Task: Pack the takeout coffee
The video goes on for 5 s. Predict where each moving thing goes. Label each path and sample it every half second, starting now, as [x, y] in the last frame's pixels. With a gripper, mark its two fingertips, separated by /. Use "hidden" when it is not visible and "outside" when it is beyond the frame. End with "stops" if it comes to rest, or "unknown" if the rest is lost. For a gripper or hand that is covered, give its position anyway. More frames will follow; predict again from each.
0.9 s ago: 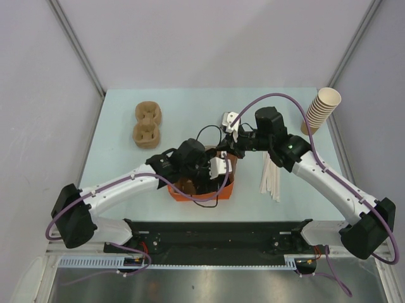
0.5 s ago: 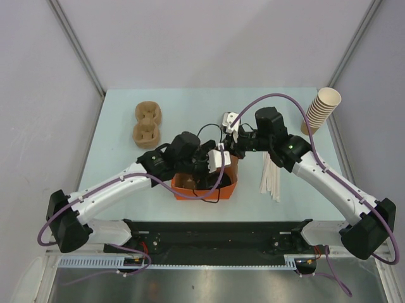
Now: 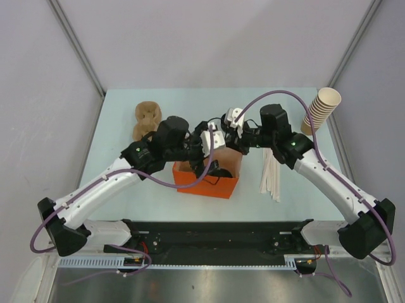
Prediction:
orange paper bag: [208, 169] [208, 156] [207, 147] [206, 144] stops
white wrapped straw: [270, 169] [270, 169] [270, 169] [270, 169] [270, 169] [270, 169] [270, 169] [270, 169] [272, 158] [275, 140] [279, 123]
robot's left gripper: [213, 143]/[220, 168] [201, 122]/[213, 144] [189, 116]/[204, 134] [169, 91]/[189, 104] [150, 85]/[172, 92] [141, 102]/[162, 105] [141, 105]/[163, 107] [142, 106]/[163, 107] [143, 106]/[164, 108] stops
robot's right gripper: [221, 143]/[221, 143] [226, 130]/[226, 130] [224, 122]/[224, 122] [222, 122]/[224, 115] [231, 102]/[239, 89] [269, 131]/[279, 129] [269, 151]/[274, 151] [269, 155]/[272, 155] [268, 157]/[271, 158] [270, 158]/[270, 158] [278, 135]/[278, 135]

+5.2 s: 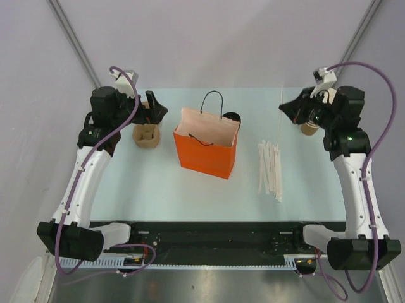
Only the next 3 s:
white wrapped straw: [280, 115] [236, 98] [208, 112] [206, 129] [209, 142] [203, 141] [203, 141]
robot's left gripper: [146, 107]/[166, 109] [146, 107]/[166, 109] [146, 106]/[166, 108] [146, 107]/[166, 109] [147, 108]/[167, 110] [147, 108]/[167, 111] [137, 97]/[159, 104]
robot's right gripper: [280, 106]/[280, 106] [231, 81]/[231, 81] [201, 102]/[201, 102] [201, 125]/[201, 125] [205, 135]/[206, 132] [202, 129]/[210, 117] [250, 88]/[270, 77]

